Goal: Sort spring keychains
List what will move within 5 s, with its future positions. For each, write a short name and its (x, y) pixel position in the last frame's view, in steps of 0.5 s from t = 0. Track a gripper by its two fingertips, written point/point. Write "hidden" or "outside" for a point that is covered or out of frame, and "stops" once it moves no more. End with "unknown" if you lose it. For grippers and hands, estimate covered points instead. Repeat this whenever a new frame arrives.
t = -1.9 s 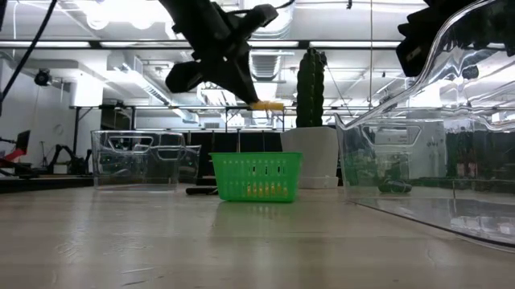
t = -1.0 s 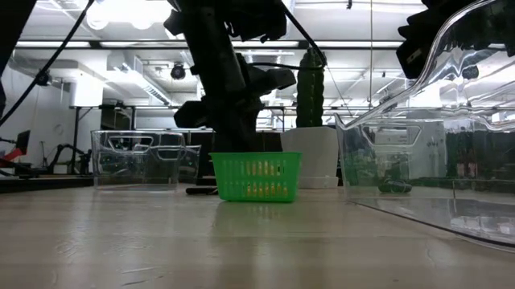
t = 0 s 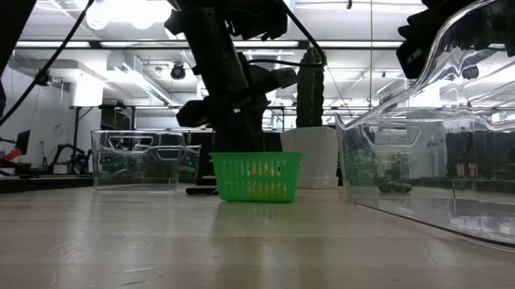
robot's left gripper: (250, 155)/(257, 153) (249, 108)/(258, 103) (205, 52)/(210, 43) (156, 53)/(155, 41) (144, 55)/(141, 43) stops
robot's right gripper: (407, 23)/(400, 30) (391, 43)/(387, 51) (389, 107)/(391, 112) (381, 101)/(383, 105) (393, 140)/(397, 142) (390, 145)/(396, 145) (393, 163)/(407, 162) (392, 182)/(406, 179) (390, 190)/(403, 186) (384, 181)/(397, 177) (390, 195)/(401, 190)

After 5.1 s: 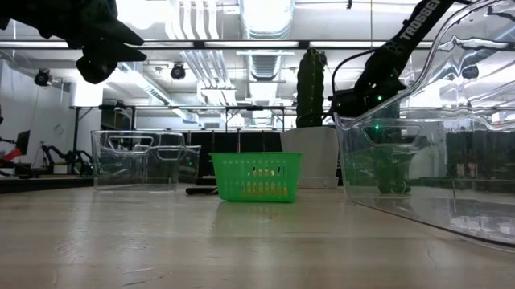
purple spring keychain: (397, 185) (395, 180) (385, 146) (378, 72) (402, 41) (427, 10) (433, 67) (439, 124) (443, 172) (438, 183) (434, 194)
robot's right gripper: (391, 195)/(400, 191) (411, 192)/(412, 192) (404, 147)/(404, 147) (382, 41)/(383, 42) outside outside (492, 83)/(493, 84) (458, 136)/(458, 136) (461, 154)/(462, 155) (460, 149)/(467, 150) outside

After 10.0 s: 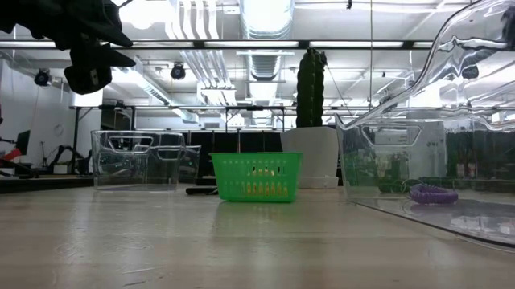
purple spring keychain: hidden hidden hidden hidden hidden hidden (454, 72) (449, 113) (447, 141) (446, 169) (444, 191)
robot's right gripper: outside outside outside outside outside outside (460, 91)/(460, 92) (446, 113)/(446, 113) (449, 145)/(448, 145) (447, 147)/(446, 148) (437, 124)/(434, 128)

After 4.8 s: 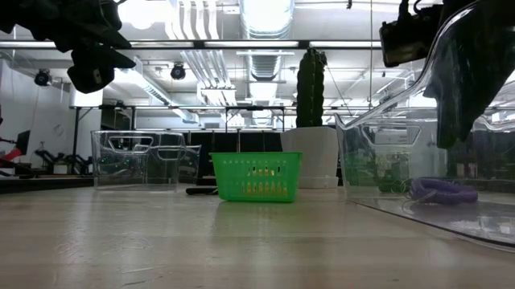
robot's left gripper: (132, 64)/(129, 48) (131, 64)/(130, 48) (128, 56)/(127, 39) (113, 53)/(114, 37) (64, 68)/(67, 54) outside outside outside outside outside outside
robot's right gripper: (448, 147)/(445, 148) (397, 68)/(397, 72) (394, 29)/(394, 35) (400, 27)/(399, 34) (416, 6)/(413, 13) outside outside stops

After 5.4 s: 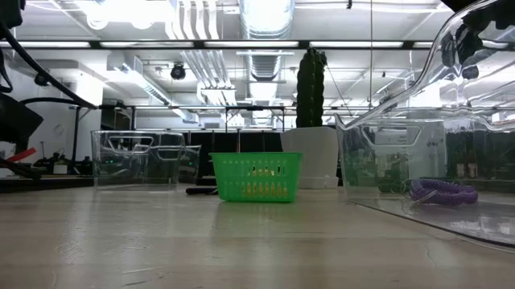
purple spring keychain: hidden hidden (87, 91) hidden hidden hidden (327, 20) (327, 27) stops
robot's left gripper: outside outside (10, 144)/(10, 144) outside outside (296, 1)/(296, 1) (318, 14)/(318, 14) (316, 19)/(316, 19) stops
robot's right gripper: outside outside outside outside outside outside outside/(369, 4) (342, 3)/(346, 23) (329, 22)/(336, 38) (324, 26)/(331, 39) (327, 32)/(328, 33)

